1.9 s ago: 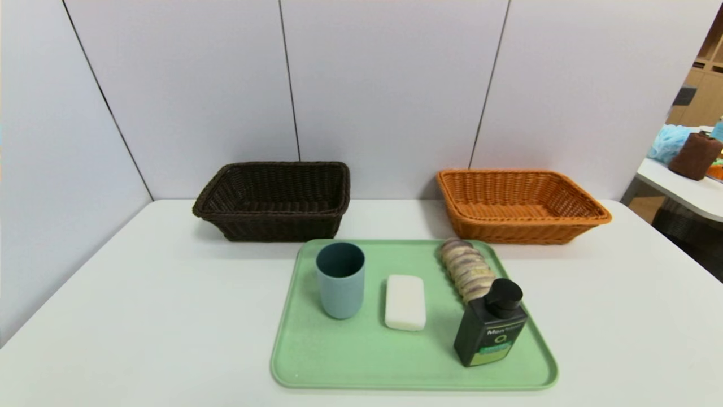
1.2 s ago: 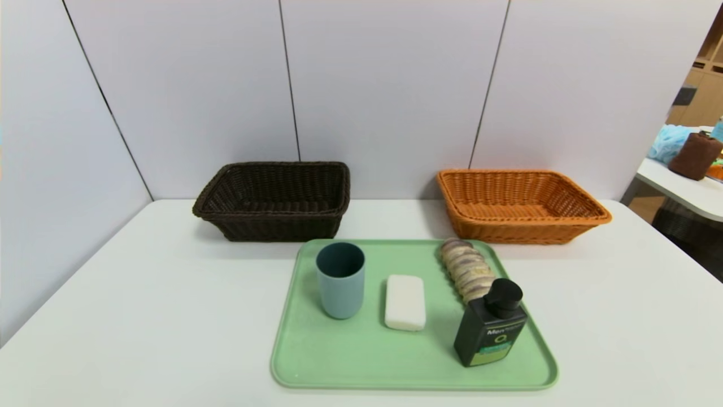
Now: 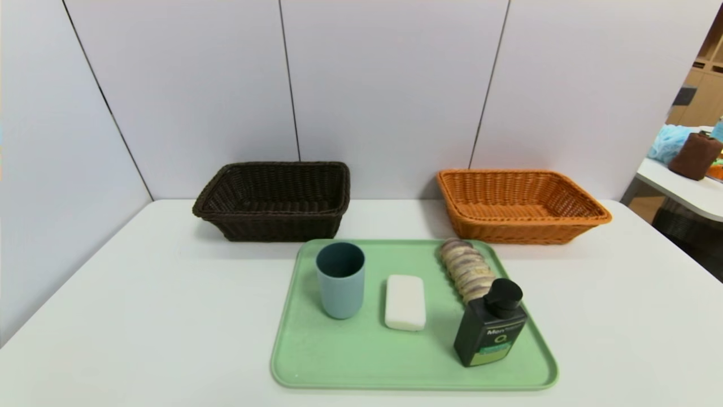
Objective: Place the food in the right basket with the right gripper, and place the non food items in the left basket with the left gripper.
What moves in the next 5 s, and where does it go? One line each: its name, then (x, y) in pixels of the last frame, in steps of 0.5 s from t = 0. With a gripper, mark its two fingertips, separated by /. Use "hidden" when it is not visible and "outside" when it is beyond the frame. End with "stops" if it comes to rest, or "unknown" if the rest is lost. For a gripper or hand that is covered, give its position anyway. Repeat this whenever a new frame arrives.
robot's left gripper: outside outside outside outside/(68, 391) (95, 278)/(142, 294) (179, 256)/(215, 283) (245, 264)/(276, 307) (284, 268)/(313, 309) (311, 263)/(340, 302) (340, 257)/(371, 291) (343, 261)/(372, 294)
robot's right gripper: outside outside outside (704, 391)/outside (650, 355)/(707, 329) (629, 347)/(683, 320) (623, 351)/(676, 324) (619, 351)/(673, 324) (614, 345)/(667, 319) stops

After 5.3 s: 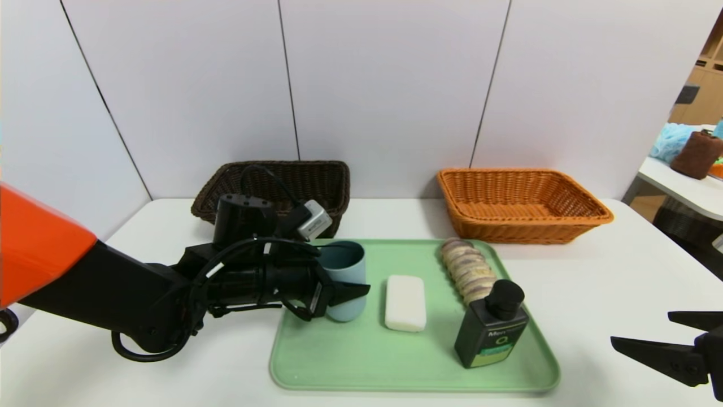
blue cup: (342, 280) (341, 255) (317, 192) (277, 156) (272, 172) (277, 186) (278, 192) (278, 192) (278, 192) hidden hidden
robot's left gripper: (347, 265)/(367, 287) (347, 251)/(369, 272) (322, 170)/(346, 183) (273, 142)/(295, 149) (273, 163)/(293, 168) (276, 178)/(297, 183) (273, 175)/(299, 181) (259, 148)/(290, 155) (281, 150)/(318, 159) (328, 192)/(380, 207) (361, 242)/(419, 263)

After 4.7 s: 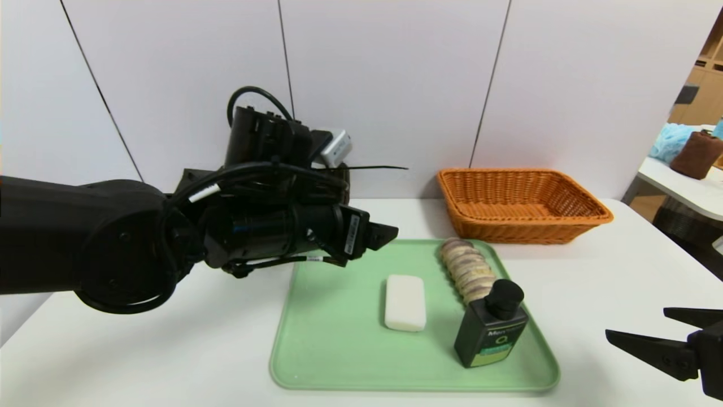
white soap bar: (404, 302) (404, 302) hidden hidden hidden hidden hidden hidden hidden (294, 177) (241, 163)
robot's left gripper: (339, 211)/(393, 228) (366, 257)/(424, 279) (371, 277)/(427, 300) (382, 282)/(439, 303) (383, 290)/(438, 310) (388, 294)/(430, 309) (392, 297)/(424, 308) (380, 274)/(412, 284) (348, 226)/(381, 234) (280, 176)/(310, 180) (216, 158)/(243, 159)

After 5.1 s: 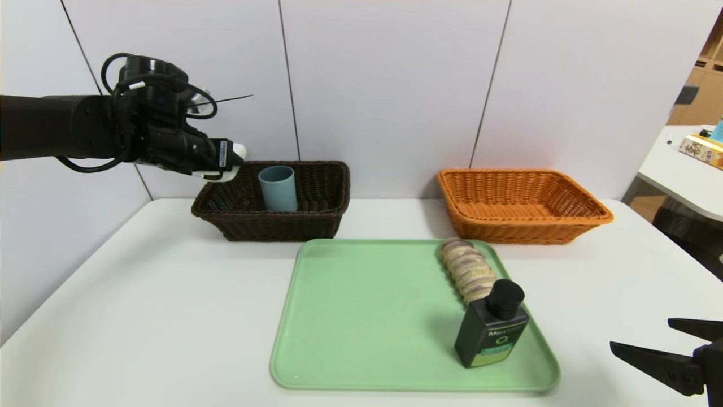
white soap bar: (228, 162) (235, 174) (242, 187) (247, 199) (251, 207) (251, 207) (251, 207) hidden (251, 207) stops
robot's left gripper: (214, 162)/(240, 162) (224, 175)/(249, 175) (230, 187)/(253, 186) (227, 190)/(259, 190) (213, 163)/(253, 162) (216, 133)/(264, 132) (294, 168)/(350, 170) (357, 231)/(427, 252) (401, 280)/(463, 330) (432, 285)/(490, 343) (455, 301)/(512, 361)

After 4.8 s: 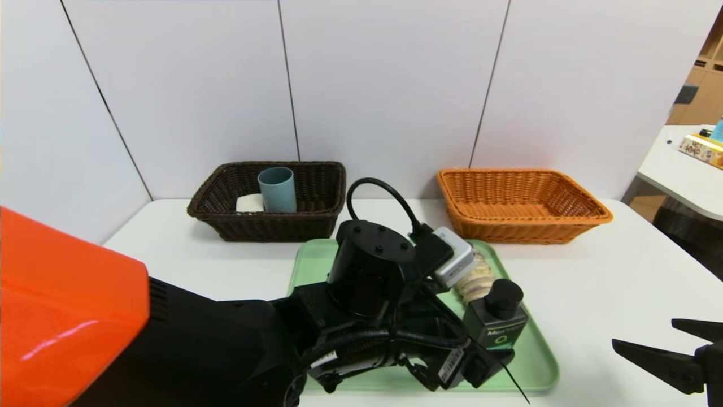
black bottle with green label: (491, 324) (491, 324) (493, 326) (499, 327) (486, 294) (418, 194) (366, 176) (314, 164) (303, 166) stops
robot's left gripper: (449, 289)/(507, 348) (470, 310)/(527, 371) (483, 318)/(533, 371) (498, 330)/(518, 350) (485, 298)/(505, 316) (423, 196)/(441, 206) (343, 153)/(358, 157) (304, 157)/(318, 160) (305, 167)/(319, 170) stops
robot's right gripper: (615, 346)/(672, 326) (617, 350)/(674, 330) (619, 351)/(677, 332) (619, 352)/(677, 333) (619, 354)/(677, 335) (619, 359)/(676, 340) stops

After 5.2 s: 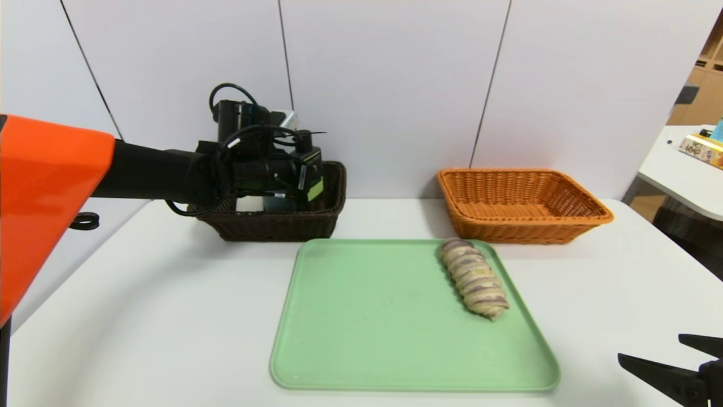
black bottle with green label: (305, 170) (307, 199) stops
robot's left gripper: (307, 170)/(319, 173) (301, 171)/(323, 176) (294, 155)/(327, 161) (280, 109)/(321, 115) (273, 136)/(317, 138) (267, 198)/(315, 201) (276, 240)/(328, 252) (276, 250)/(329, 264) (275, 254)/(328, 269) stops
robot's right gripper: (621, 360)/(679, 341) (621, 360)/(679, 341) (620, 360)/(678, 341) (620, 356)/(678, 337) (621, 336)/(679, 319) (604, 314)/(660, 302) (538, 285)/(589, 277) (480, 279)/(530, 270) (455, 279)/(505, 268) (450, 286)/(499, 275) (450, 291)/(498, 280)

